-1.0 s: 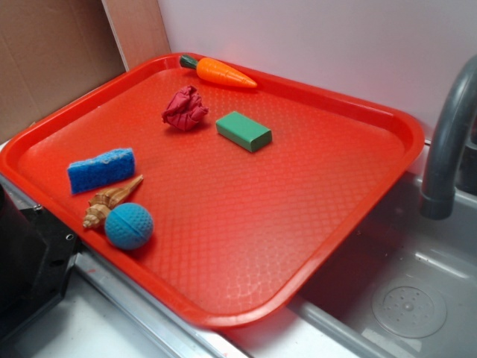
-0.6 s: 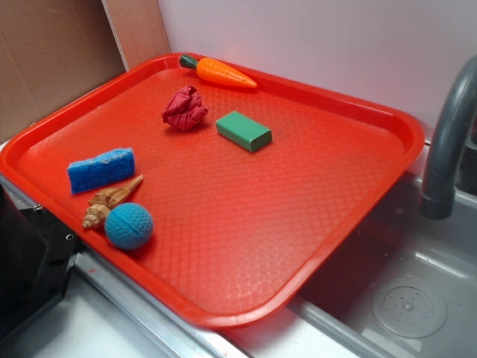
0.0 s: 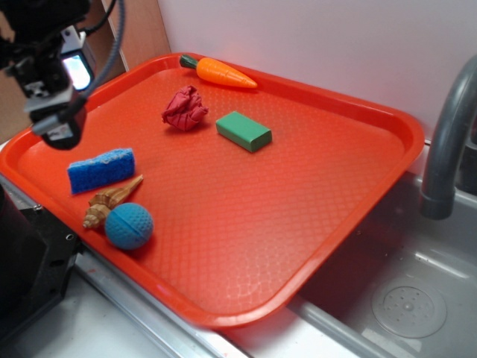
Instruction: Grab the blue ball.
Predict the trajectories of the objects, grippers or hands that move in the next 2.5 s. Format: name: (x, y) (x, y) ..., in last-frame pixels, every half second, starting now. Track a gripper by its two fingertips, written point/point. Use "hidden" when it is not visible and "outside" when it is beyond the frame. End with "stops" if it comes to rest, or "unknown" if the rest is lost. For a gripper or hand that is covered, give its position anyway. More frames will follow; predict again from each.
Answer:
blue ball: (129, 226) (129, 226) (129, 226) (131, 226) (144, 226) (108, 173)
robot's right gripper: (94, 86)/(93, 126) (102, 92)/(94, 134) (115, 158)/(100, 203) (138, 205)/(120, 250) (164, 216)/(153, 248) (110, 144)/(110, 166)

